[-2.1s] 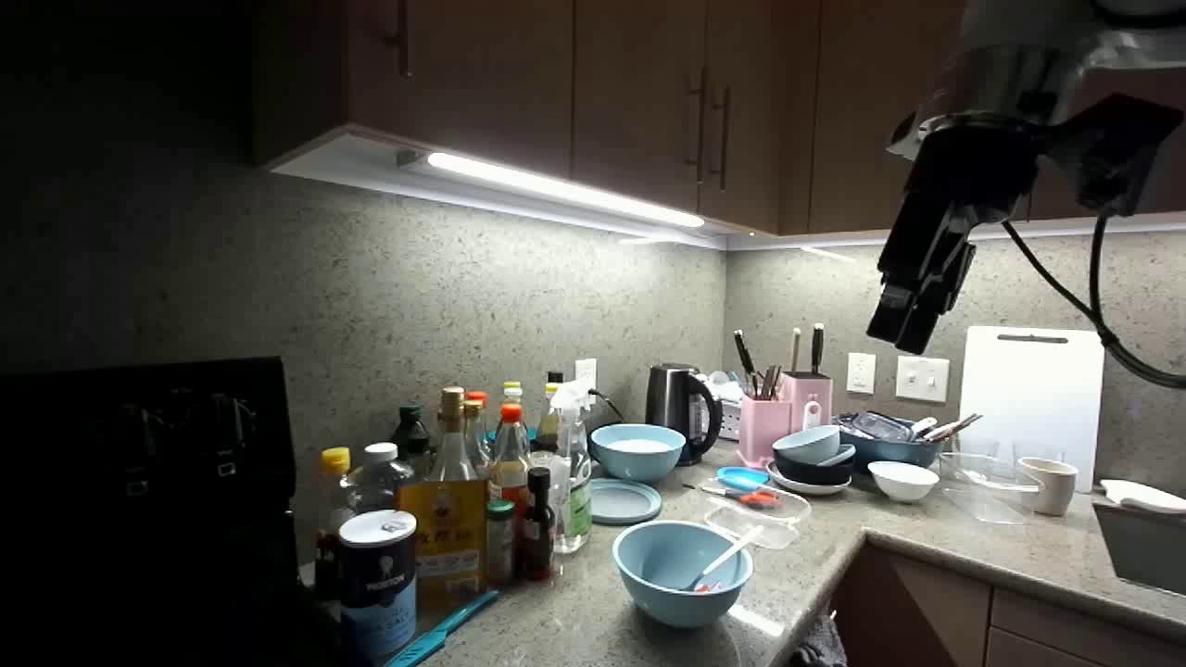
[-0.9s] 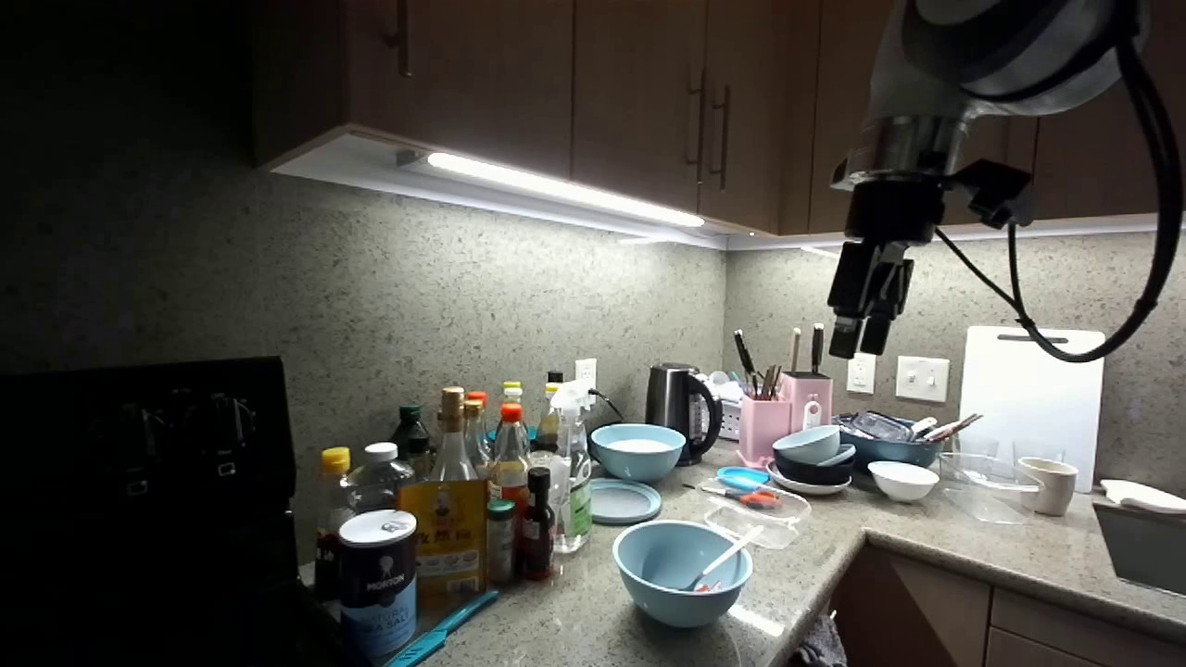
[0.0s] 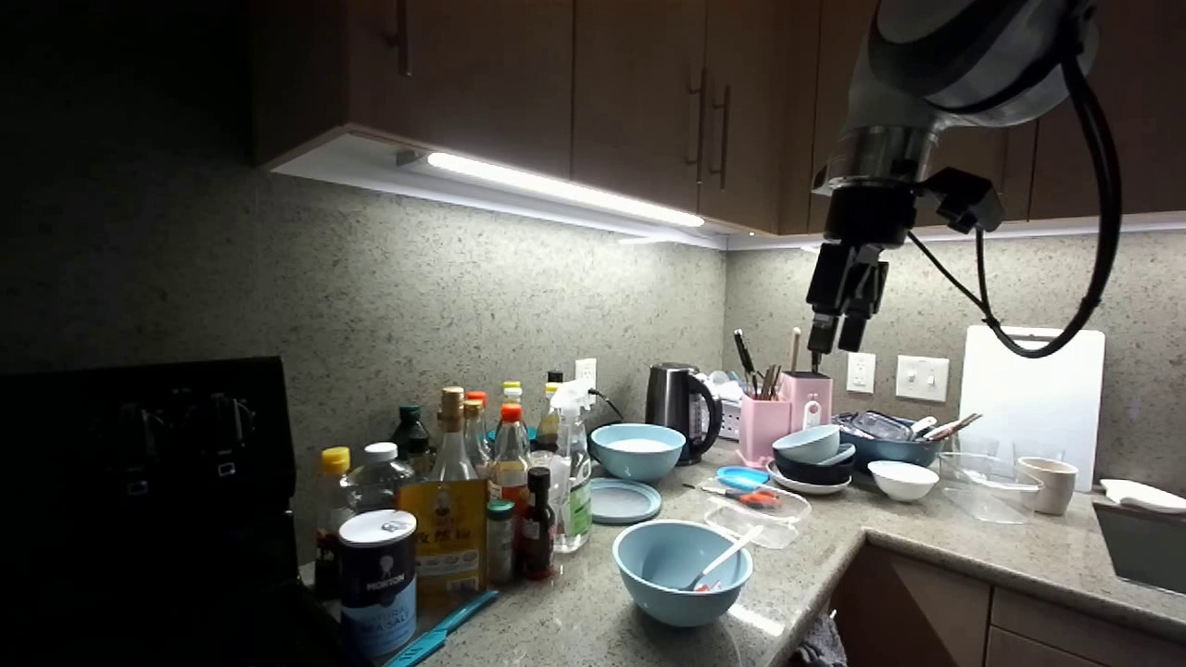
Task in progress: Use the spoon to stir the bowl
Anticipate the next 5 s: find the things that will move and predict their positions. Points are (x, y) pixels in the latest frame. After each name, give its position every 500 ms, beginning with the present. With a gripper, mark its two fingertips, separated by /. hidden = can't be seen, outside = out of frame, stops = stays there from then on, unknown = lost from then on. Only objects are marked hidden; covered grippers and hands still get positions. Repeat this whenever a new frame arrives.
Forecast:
gripper: (847, 352)/(819, 354) (817, 359)/(790, 358) (804, 366)/(777, 366) (786, 419)/(760, 422) (794, 472)/(769, 480) (790, 469)/(767, 479) (809, 468)/(791, 483) (794, 480)/(778, 495) (770, 518)/(763, 540) (765, 518)/(762, 541) (761, 537)/(762, 557)

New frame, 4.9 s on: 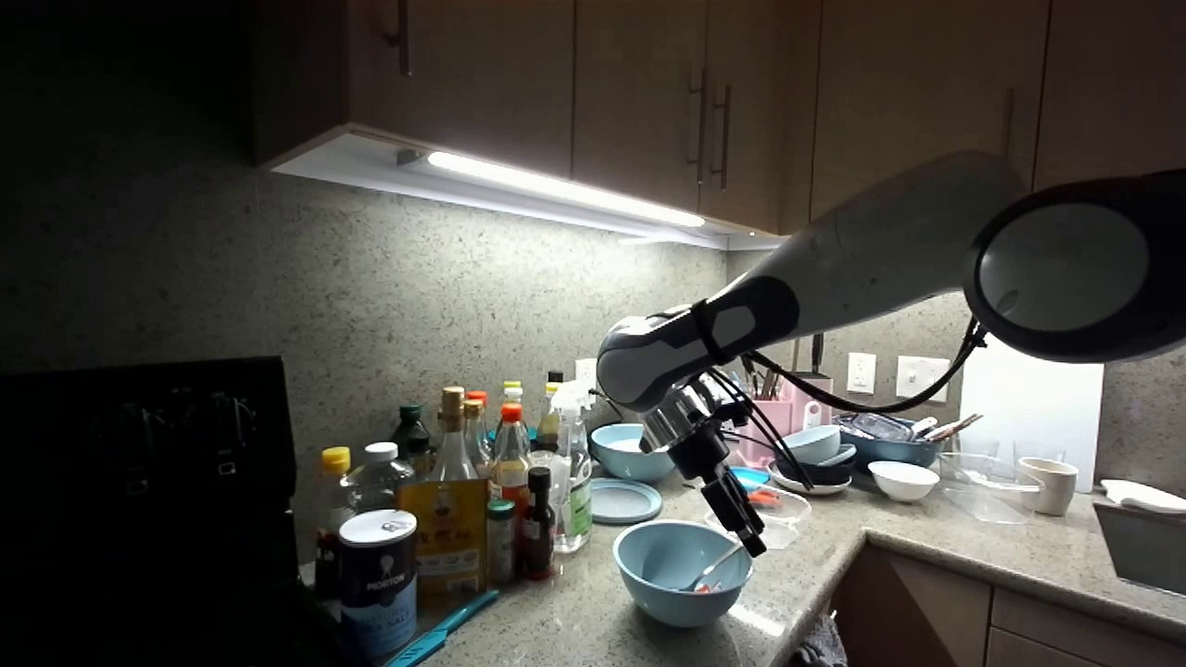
gripper: (761, 530)/(761, 553) (762, 545)/(764, 557) (763, 540)/(763, 542) (761, 536)/(764, 548) (753, 535)/(758, 554) (758, 543)/(756, 562) (761, 549)/(752, 565) (767, 540)/(745, 558) (769, 538)/(739, 556) (805, 537)/(797, 550) (800, 546)/(793, 559)

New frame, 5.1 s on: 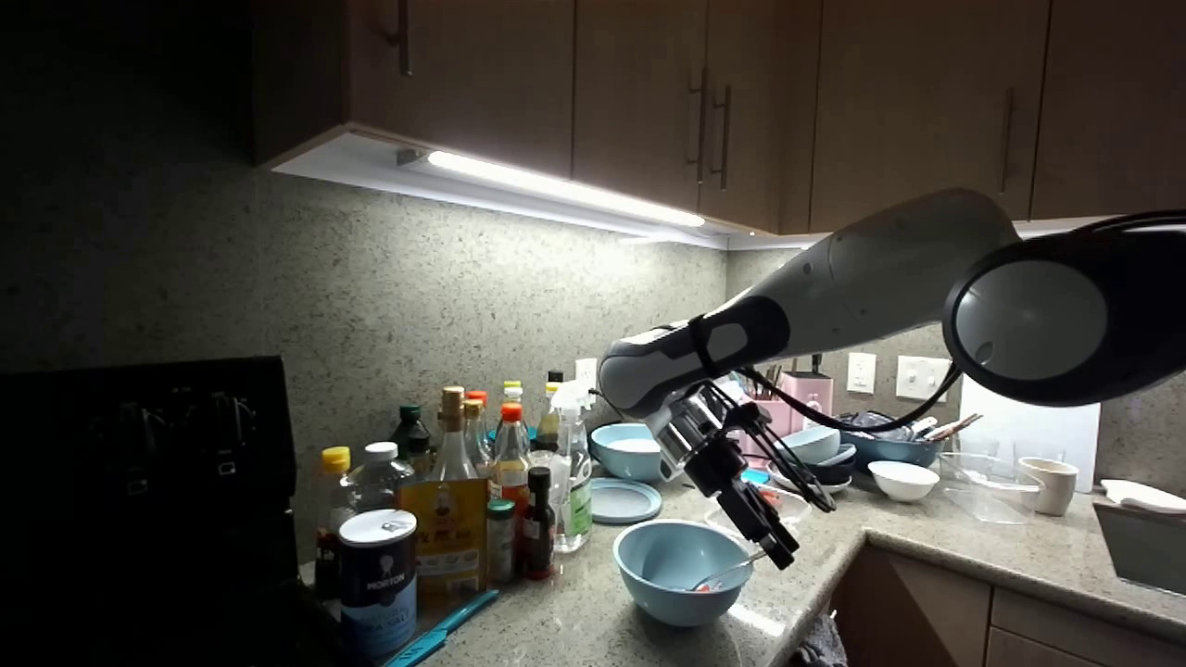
metal spoon: (723, 574) (721, 574) (711, 573) (700, 568) (691, 563) (693, 566) (706, 584) stops
gripper: (796, 552)/(789, 566) (785, 559)/(785, 573) (784, 566)/(784, 570) (779, 563)/(779, 564) (764, 549)/(763, 551) (752, 558)/(750, 560) (739, 569)/(737, 571) (742, 567)/(732, 574) (755, 551)/(725, 572) (757, 544)/(715, 573) (764, 552)/(723, 582)

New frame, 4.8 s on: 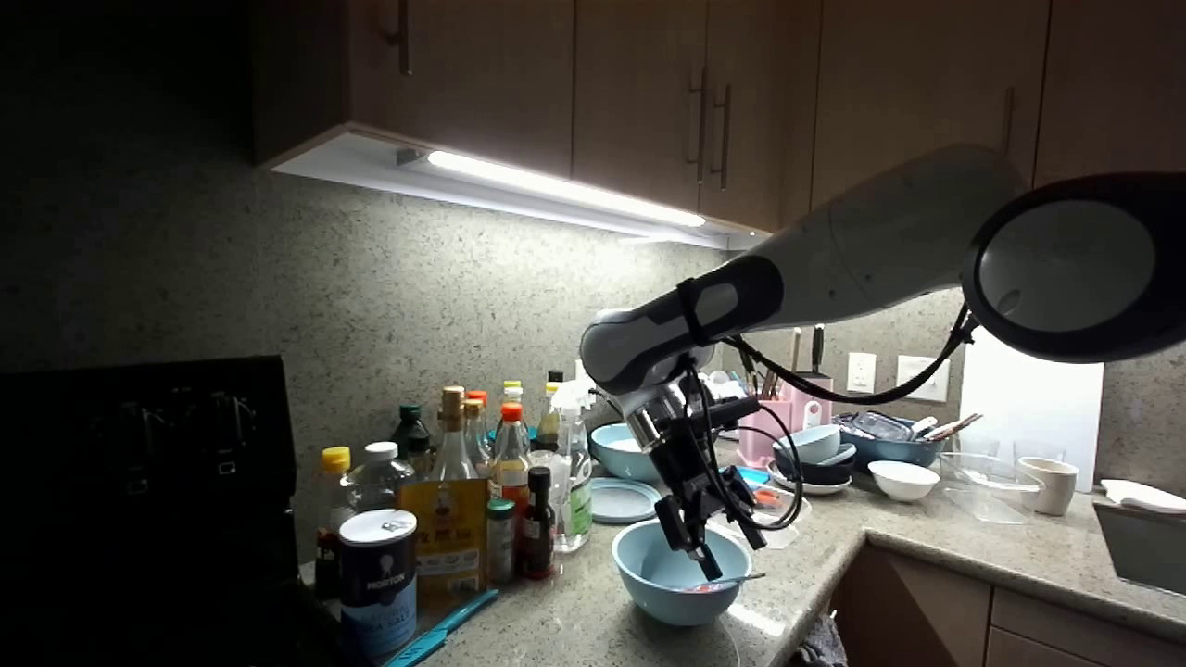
metal spoon: (710, 585) (710, 585) (710, 585) (708, 583) (704, 580) (705, 575) (694, 558) (678, 538) stops
gripper: (761, 549)/(719, 578) (767, 556)/(725, 585) (768, 571)/(735, 595) (762, 584)/(749, 593) (758, 586)/(752, 591) (764, 575)/(758, 580) (760, 553)/(754, 558) (739, 535)/(733, 539) (743, 534)/(736, 538) (743, 539)/(736, 542) (761, 542)/(754, 546)

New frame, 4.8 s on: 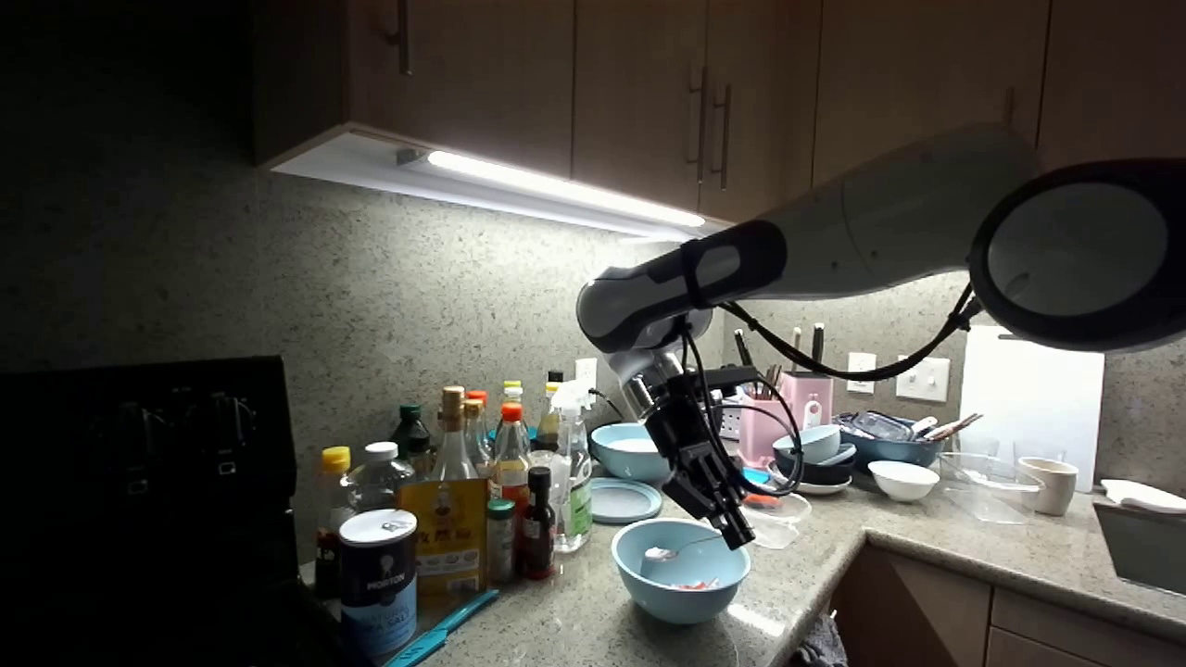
metal spoon: (686, 547) (677, 535) (668, 523) (667, 513) (693, 514) (695, 543) (707, 552) (711, 572) (683, 573) (675, 536) (698, 522)
gripper: (749, 543)/(742, 547) (771, 549)/(764, 553) (746, 542)/(740, 547) (726, 502)/(721, 508) (756, 510)/(751, 516) (755, 538)/(749, 542) (767, 539)/(760, 543) (778, 575)/(772, 579) (741, 579)/(735, 585) (724, 528)/(719, 534) (757, 517)/(751, 522)

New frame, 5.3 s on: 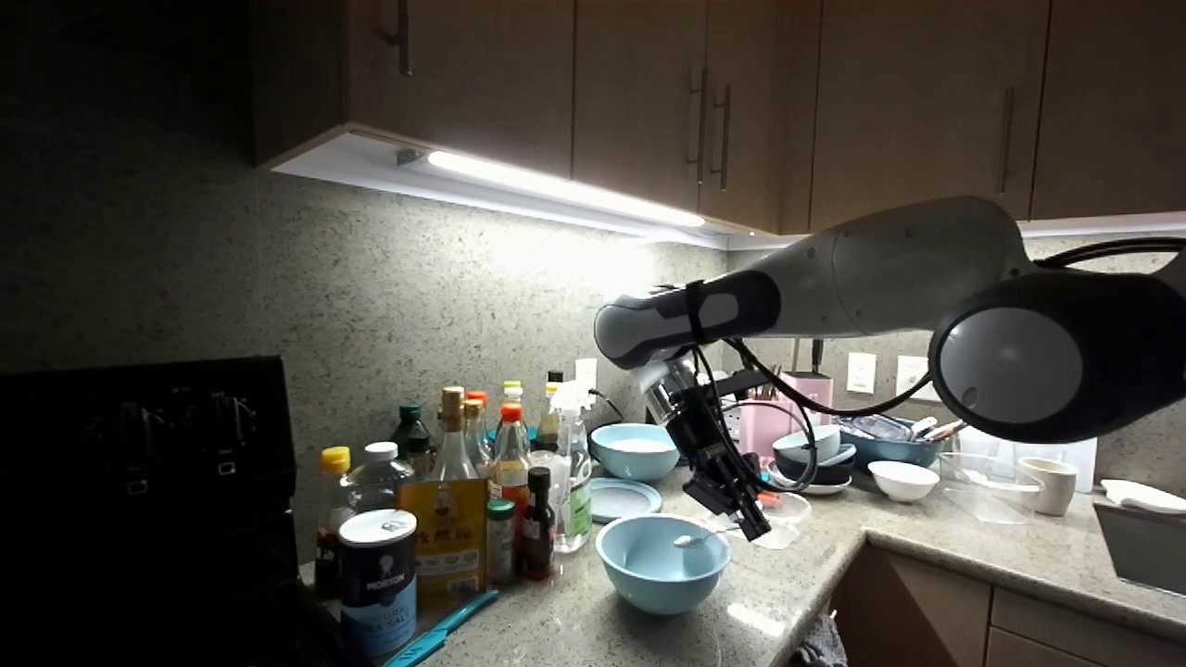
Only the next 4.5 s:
metal spoon: (710, 534) (698, 563) (660, 567) (663, 534) (700, 541) (687, 576) (654, 574) (666, 553) (686, 552) (659, 573)
gripper: (766, 535)/(759, 539) (756, 561)/(749, 566) (712, 568)/(706, 575) (720, 533)/(714, 538) (758, 540)/(751, 545) (743, 575)/(737, 581) (706, 575)/(700, 583) (728, 544)/(722, 551) (750, 550)/(744, 556) (721, 572)/(715, 580)

